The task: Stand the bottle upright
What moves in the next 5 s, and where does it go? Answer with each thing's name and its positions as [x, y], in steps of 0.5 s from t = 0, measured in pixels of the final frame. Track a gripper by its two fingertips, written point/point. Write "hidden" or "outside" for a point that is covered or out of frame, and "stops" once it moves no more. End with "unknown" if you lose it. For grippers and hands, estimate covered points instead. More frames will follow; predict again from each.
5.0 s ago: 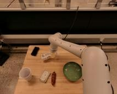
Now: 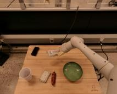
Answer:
clear plastic bottle with white cap: [55, 52] [56, 51] [57, 50] [58, 49] [59, 48] [61, 47] [62, 46] [64, 46] [66, 46] [67, 47] [68, 47]
robot's right gripper: [58, 53]/[57, 52] [58, 53]/[58, 52] [58, 53]/[58, 52] [59, 53]/[59, 52] [59, 49]/[59, 48] [61, 47]/[61, 46] [63, 46]/[63, 45] [66, 46]/[66, 45] [67, 46]/[67, 45] [68, 46]/[68, 45] [70, 46]/[70, 45]

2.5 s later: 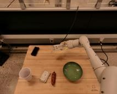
clear plastic bottle with white cap: [61, 47] [62, 46] [64, 46] [66, 46] [67, 47] [68, 47] [68, 47] [69, 46] [69, 47] [68, 49] [67, 49]
robot's right gripper: [61, 47]/[61, 46] [63, 46]/[63, 45] [66, 46]/[66, 45] [67, 46]/[67, 45] [68, 46]/[68, 45] [70, 46]/[70, 45] [70, 46]/[70, 45] [71, 45]/[71, 45] [71, 47]/[71, 46] [70, 47]/[70, 47] [69, 48]/[69, 47]

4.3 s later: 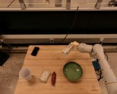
clear plastic bottle with white cap: [68, 48] [67, 49] [66, 49] [65, 49] [64, 49] [63, 49] [63, 49] [62, 49] [61, 49] [61, 48] [61, 48]
robot's right gripper: [71, 47]/[70, 47] [69, 48]/[69, 47] [68, 48]/[68, 47] [67, 47]/[67, 47] [67, 47]/[66, 47] [65, 47]/[65, 47] [64, 48]/[64, 47] [64, 48]/[63, 47] [63, 47]/[63, 47] [63, 46]/[63, 46] [63, 46]/[62, 45]

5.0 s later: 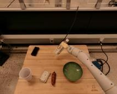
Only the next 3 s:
robot's right gripper: [63, 46]/[62, 45] [63, 45]/[62, 45] [63, 45]/[62, 45] [63, 45]/[62, 45] [62, 45]/[61, 45] [61, 46]/[61, 46] [61, 46]/[60, 46]

